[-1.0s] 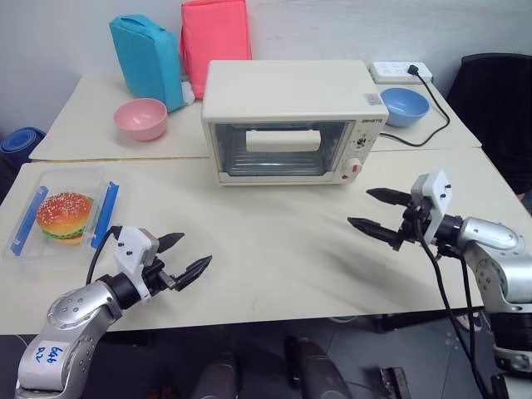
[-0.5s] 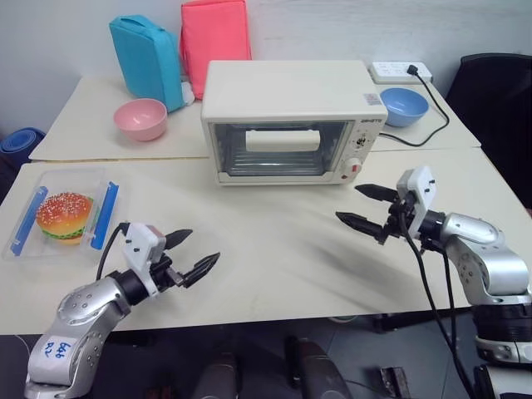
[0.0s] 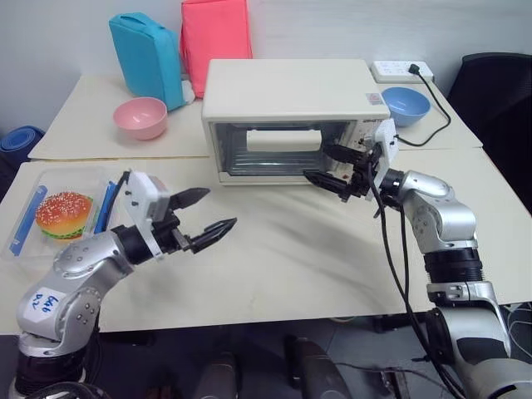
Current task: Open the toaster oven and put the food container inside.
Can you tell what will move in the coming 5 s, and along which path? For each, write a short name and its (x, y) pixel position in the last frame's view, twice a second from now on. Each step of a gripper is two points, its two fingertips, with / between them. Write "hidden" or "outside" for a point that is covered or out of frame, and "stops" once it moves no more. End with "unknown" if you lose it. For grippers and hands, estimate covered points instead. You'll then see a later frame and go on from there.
glass oven door with white handle: (279, 150) (278, 157) (280, 167) (283, 178) (279, 202) (280, 212) stops
clear food container with blue clips: (64, 215) (64, 215) (64, 215) (64, 215) (64, 215) (64, 215) (64, 215) (64, 215) (67, 211) (59, 210) (140, 208)
toy sesame hamburger: (65, 217) (65, 217) (65, 217) (65, 217) (65, 217) (65, 217) (65, 217) (65, 217) (69, 213) (61, 214) (138, 209)
left gripper: (209, 190)/(237, 219) (201, 177)/(229, 205) (206, 142)/(213, 151) (227, 150)/(230, 155) (236, 197)/(238, 201) (222, 215)/(228, 223) (113, 225)/(143, 220) (20, 250)/(27, 256) (52, 244)/(50, 254) (57, 236)/(56, 246) (118, 220)/(117, 230)
right gripper: (320, 147)/(303, 172) (309, 160)/(291, 190) (307, 174)/(287, 203) (311, 186)/(291, 215) (358, 212)/(343, 246) (334, 201)/(336, 250) (301, 192)/(310, 242) (289, 188)/(297, 234) (297, 187)/(300, 234) (298, 188)/(300, 235) (321, 189)/(318, 233)

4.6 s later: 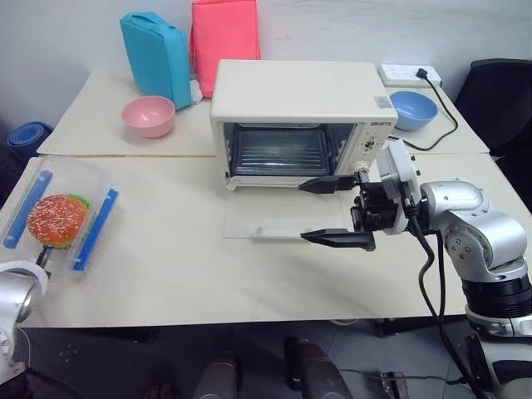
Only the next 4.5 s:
glass oven door with white handle: (281, 213) (281, 213) (281, 213) (281, 213) (281, 213) (281, 213) (281, 213) (281, 196) (281, 175) (281, 155)
clear food container with blue clips: (58, 218) (161, 205) (263, 193) (283, 197) (283, 197) (281, 187) (278, 143) stops
toy sesame hamburger: (59, 221) (158, 206) (256, 190) (278, 196) (278, 196) (277, 186) (275, 138) stops
left gripper: (50, 242)/(47, 250) (135, 215)/(134, 225) (220, 187)/(221, 200) (234, 175)/(232, 181) (224, 197)/(226, 201) (241, 210)/(243, 213) (250, 155)/(252, 158) (226, 159)/(230, 173) (194, 161)/(201, 189) (161, 164)/(171, 204)
right gripper: (298, 188)/(300, 235) (327, 189)/(322, 233) (357, 190)/(344, 230) (364, 201)/(350, 234) (344, 226)/(339, 243) (311, 227)/(310, 230) (309, 169)/(308, 172) (319, 167)/(318, 170) (334, 164)/(332, 167) (348, 160)/(347, 164)

